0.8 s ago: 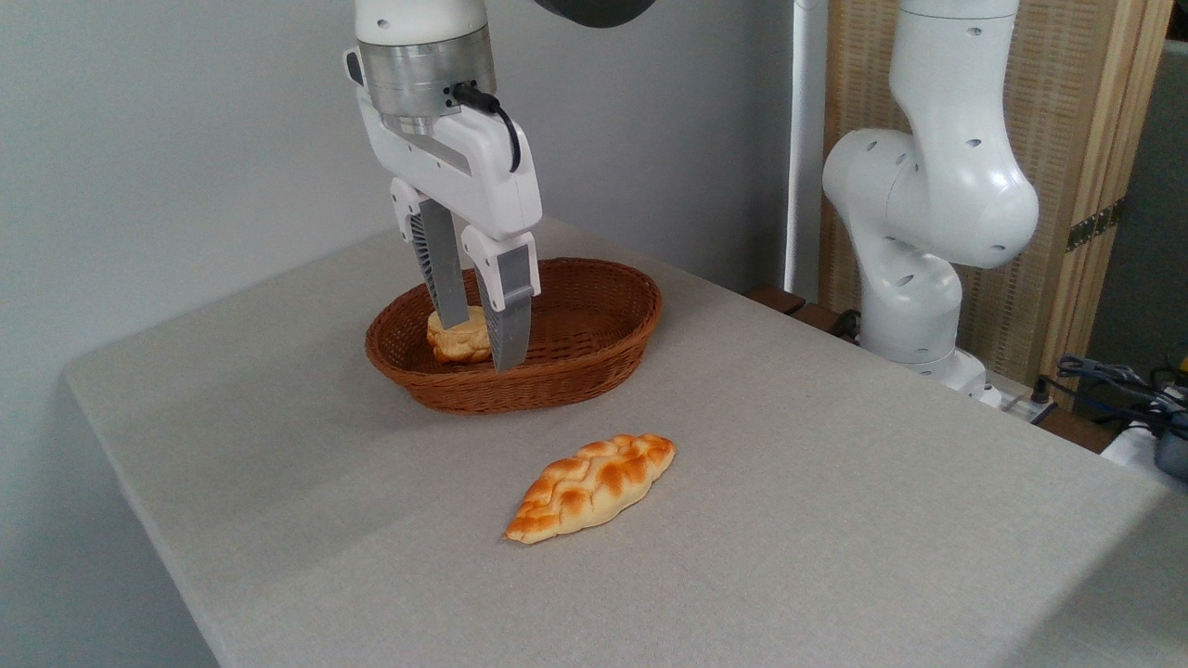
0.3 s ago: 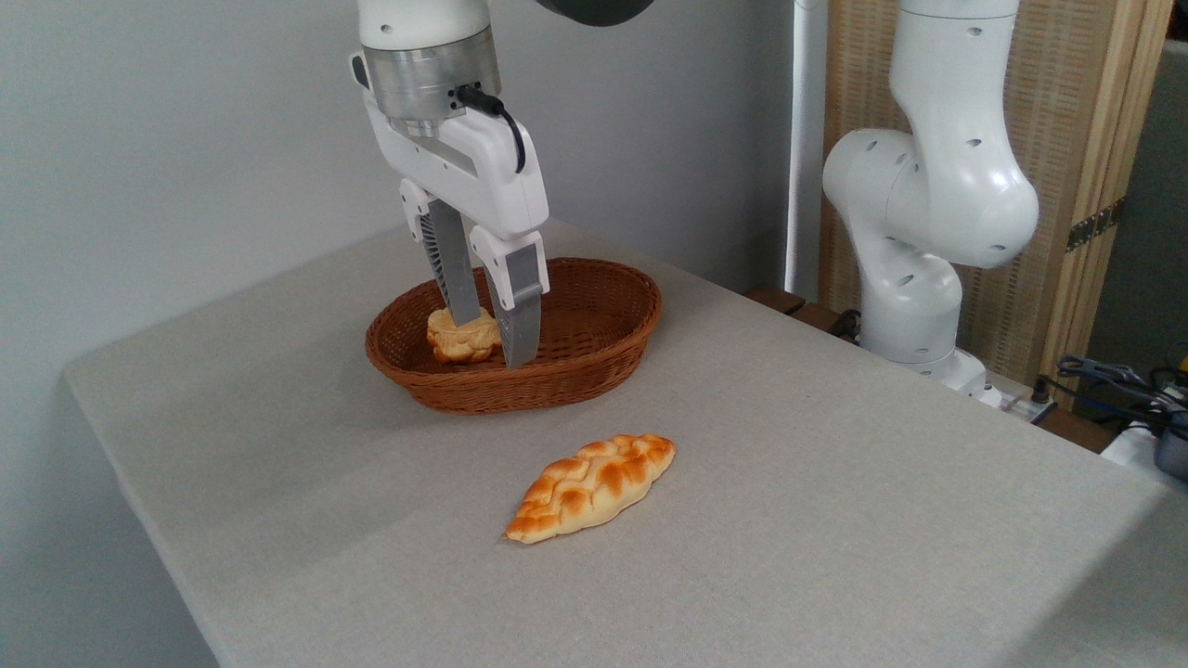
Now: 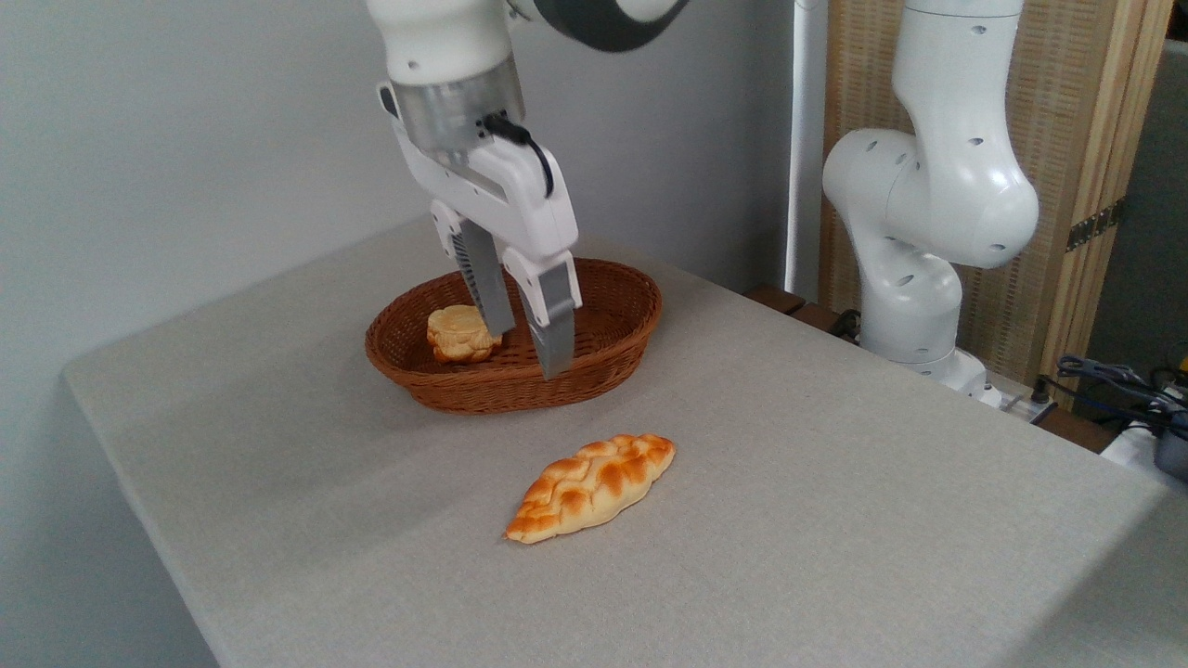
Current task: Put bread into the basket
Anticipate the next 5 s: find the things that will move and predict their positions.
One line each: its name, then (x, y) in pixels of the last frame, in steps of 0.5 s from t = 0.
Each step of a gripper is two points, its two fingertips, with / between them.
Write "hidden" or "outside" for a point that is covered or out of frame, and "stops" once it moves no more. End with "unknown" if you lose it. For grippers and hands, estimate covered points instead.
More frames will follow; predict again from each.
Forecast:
long braided bread: (588, 488) (588, 488) (588, 488) (588, 488) (587, 484) (582, 473) (577, 463) (551, 378) (525, 292) (518, 291) (512, 309)
robot gripper: (501, 330)/(555, 375) (544, 414)/(598, 464) (562, 445)/(616, 495) (564, 455)/(616, 506) (564, 457)/(613, 506) (562, 450)/(604, 491) (561, 443)/(596, 476) (539, 363)/(564, 390) (517, 284)/(532, 307) (512, 286)/(522, 309) (502, 297)/(513, 321)

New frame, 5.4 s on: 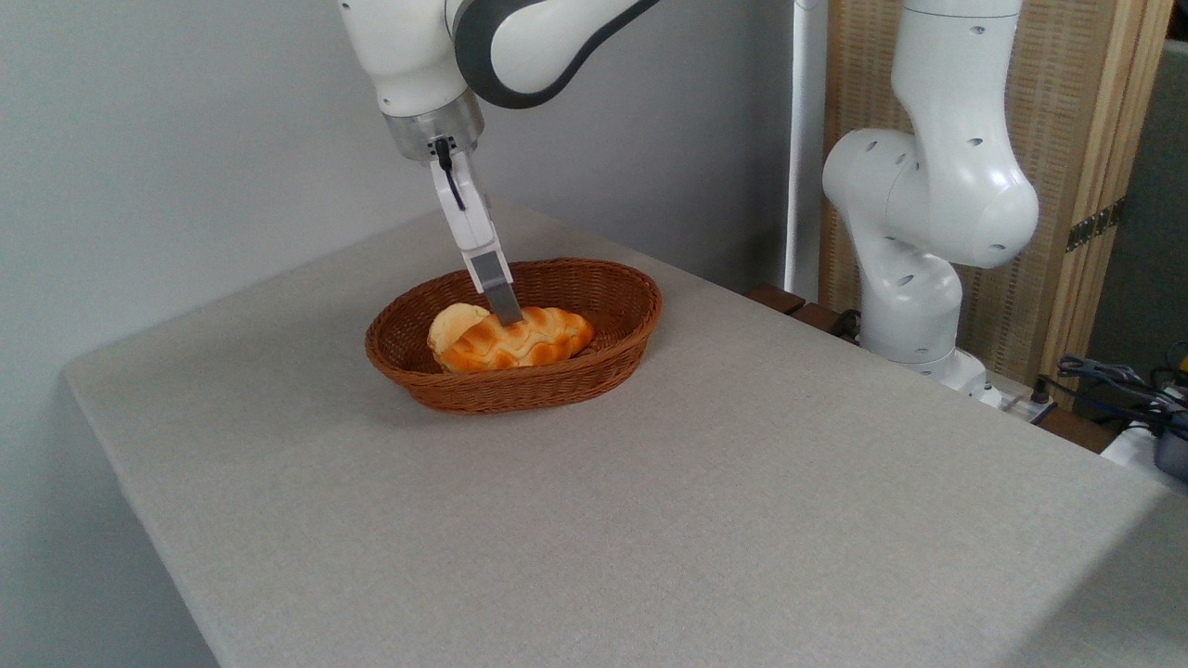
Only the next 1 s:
robot gripper: (499, 291)/(510, 323) (471, 294)/(500, 336) (455, 295)/(494, 343)

